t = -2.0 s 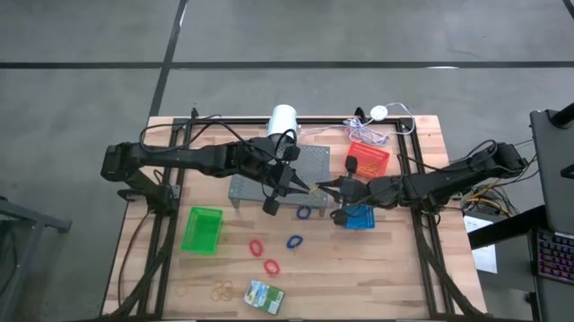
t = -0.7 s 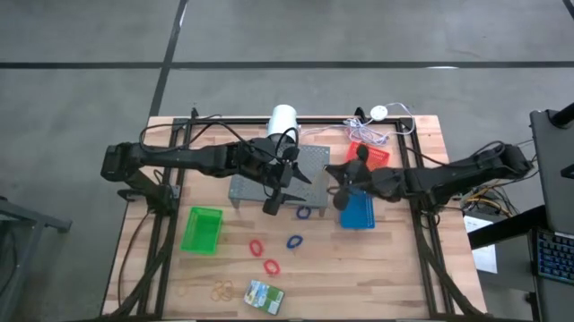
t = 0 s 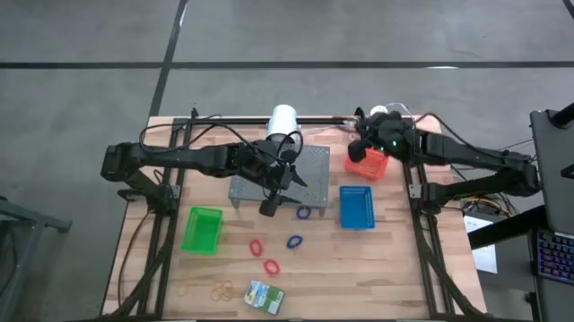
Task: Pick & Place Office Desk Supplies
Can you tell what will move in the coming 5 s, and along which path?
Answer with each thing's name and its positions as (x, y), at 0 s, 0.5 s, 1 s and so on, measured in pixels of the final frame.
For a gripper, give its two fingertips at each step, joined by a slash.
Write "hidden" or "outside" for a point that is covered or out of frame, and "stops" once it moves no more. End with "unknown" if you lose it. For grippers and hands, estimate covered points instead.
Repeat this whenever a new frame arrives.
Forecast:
tan rubber band: (351, 137) (360, 144) (368, 151) (369, 157) (370, 163) (370, 167) stops
robot's right gripper: (355, 126)/(355, 126) (361, 122)/(362, 122) (365, 137)/(365, 137) (373, 149)/(373, 149) (369, 159)/(369, 159) (367, 159)/(367, 159) (365, 158)/(365, 158) (363, 159)/(367, 157) (362, 160)/(368, 157) (359, 156)/(364, 153) (364, 146)/(367, 142)

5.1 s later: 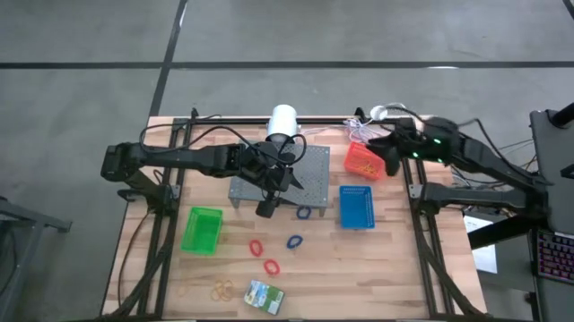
robot's left gripper: (302, 190)/(296, 205) (302, 190)/(296, 205) (301, 190)/(296, 205) (268, 181)/(268, 197) (248, 226)/(247, 242) (222, 250)/(226, 264) (216, 259)/(221, 272) (202, 260)/(208, 272) (198, 268)/(205, 279) (188, 272)/(196, 282) (187, 267)/(195, 274)
robot's right gripper: (366, 147)/(368, 143) (356, 172)/(356, 165) (344, 189)/(345, 182) (344, 195)/(345, 188) stops

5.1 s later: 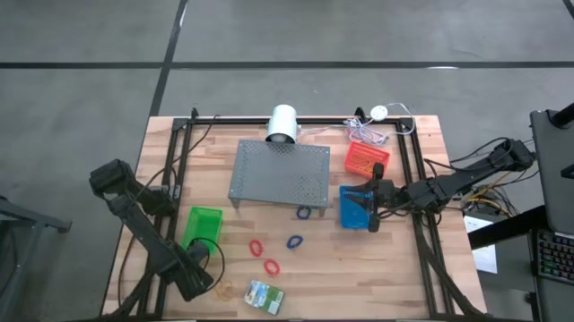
tan rubber band: hidden hidden hidden hidden hidden hidden hidden (275, 244) (286, 224) (300, 198) (310, 177)
robot's left gripper: (188, 266)/(195, 274) (189, 267)/(196, 274) (192, 271)/(195, 274) (194, 273)/(194, 273) (193, 276)/(193, 276) (215, 264)/(215, 264) (237, 248)/(237, 248) (265, 238)/(265, 238) (284, 229)/(284, 229) (294, 187)/(294, 187) (303, 172)/(303, 172)

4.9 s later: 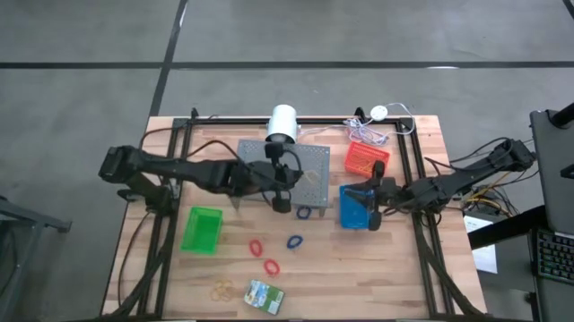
tan rubber band: (310, 177) (310, 177) (310, 177) (309, 175) (309, 175) (310, 176) (314, 172) (317, 168) (320, 164) stops
robot's left gripper: (303, 173)/(303, 173) (303, 171)/(303, 171) (301, 171)/(301, 171) (301, 167)/(301, 167) (301, 167)/(301, 167) (304, 171)/(304, 171) (306, 166)/(306, 166) (313, 164)/(313, 164) (314, 160)/(314, 160) stops
robot's right gripper: (344, 192)/(345, 188) (334, 204)/(334, 198) (324, 185)/(327, 176) (326, 188)/(327, 181) (325, 185)/(325, 180) (324, 181)/(324, 176) (324, 181)/(324, 176) (323, 177)/(325, 171) (323, 170)/(326, 164) (323, 169)/(326, 163) (325, 162)/(328, 156)

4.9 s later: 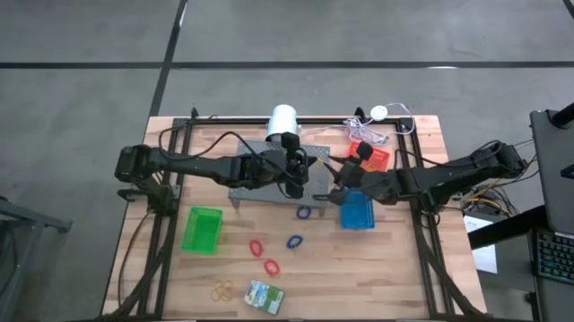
tan rubber band: (321, 163) (322, 162) (322, 161) (322, 161) (324, 162) (327, 159) (340, 149) (362, 136) (370, 133) hidden hidden
robot's left gripper: (316, 158)/(316, 158) (316, 158)/(316, 158) (317, 158)/(317, 158) (316, 158)/(316, 159) (316, 157)/(316, 161) (315, 154)/(316, 164) (315, 154)/(315, 165) (302, 144)/(304, 156) (283, 144)/(284, 157) (280, 148)/(280, 160) (280, 148)/(280, 160)
robot's right gripper: (325, 163)/(328, 157) (326, 162)/(329, 158) (328, 160)/(328, 160) (328, 159)/(328, 159) (328, 159)/(328, 159) (328, 159)/(328, 159) (341, 146)/(341, 146) (366, 131)/(367, 130) (372, 129)/(372, 129) (374, 135)/(374, 135) (376, 143)/(376, 143)

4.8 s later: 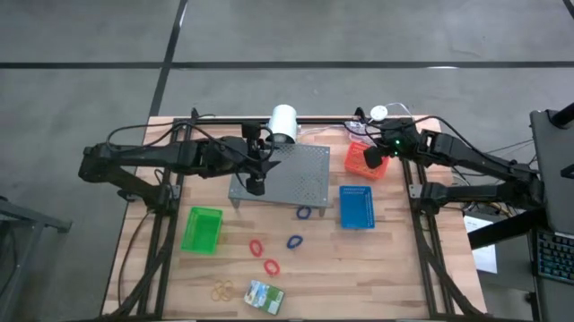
robot's right gripper: (374, 141)/(374, 141) (377, 147)/(377, 147) (377, 162)/(377, 162) (370, 161)/(370, 161) (365, 164)/(365, 164) (363, 162)/(363, 162) (360, 163)/(363, 161) (358, 163)/(365, 160) (356, 161)/(362, 159) (357, 153)/(361, 150) (356, 146)/(359, 142)

